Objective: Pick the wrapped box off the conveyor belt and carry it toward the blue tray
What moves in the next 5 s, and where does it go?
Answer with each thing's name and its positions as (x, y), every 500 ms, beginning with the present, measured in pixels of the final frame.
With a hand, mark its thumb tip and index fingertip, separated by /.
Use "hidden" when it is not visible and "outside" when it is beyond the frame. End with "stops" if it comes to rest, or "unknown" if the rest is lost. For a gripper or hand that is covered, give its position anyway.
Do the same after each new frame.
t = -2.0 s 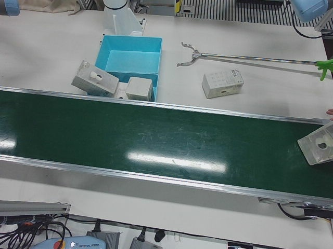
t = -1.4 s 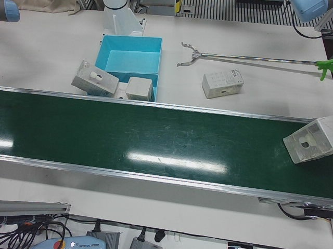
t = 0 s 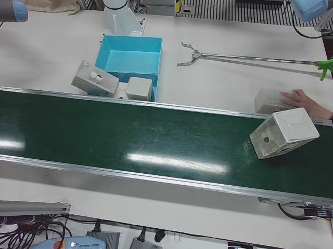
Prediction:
large plastic-wrapped white box: (284, 133) (270, 131) (257, 130) (243, 128) (230, 127) (217, 126) (204, 124) (191, 123) (177, 121) (163, 120) (150, 118)
five-fingered robot hand: outside outside outside outside outside (9, 69)/(0, 109) (11, 71)/(0, 111) (13, 73)/(0, 114) (20, 75)/(7, 116) (29, 75)/(17, 117) (38, 76)/(27, 118)

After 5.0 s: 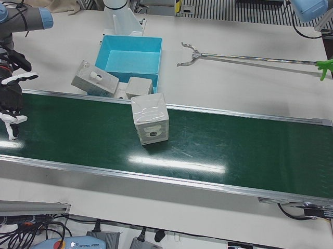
large plastic-wrapped white box: (150, 118) (138, 117) (125, 116) (114, 114) (102, 113) (90, 112) (79, 109) (68, 85) (75, 71) (102, 68) (129, 64)
five-fingered robot hand: (38, 76)/(27, 118) (42, 75)/(32, 117) (45, 76)/(35, 117) (45, 83)/(33, 120) (56, 85)/(50, 122) (68, 88)/(67, 124) (77, 88)/(82, 124) (67, 63)/(65, 95) (68, 45)/(65, 81) (82, 36)/(84, 84) (95, 28)/(102, 86)

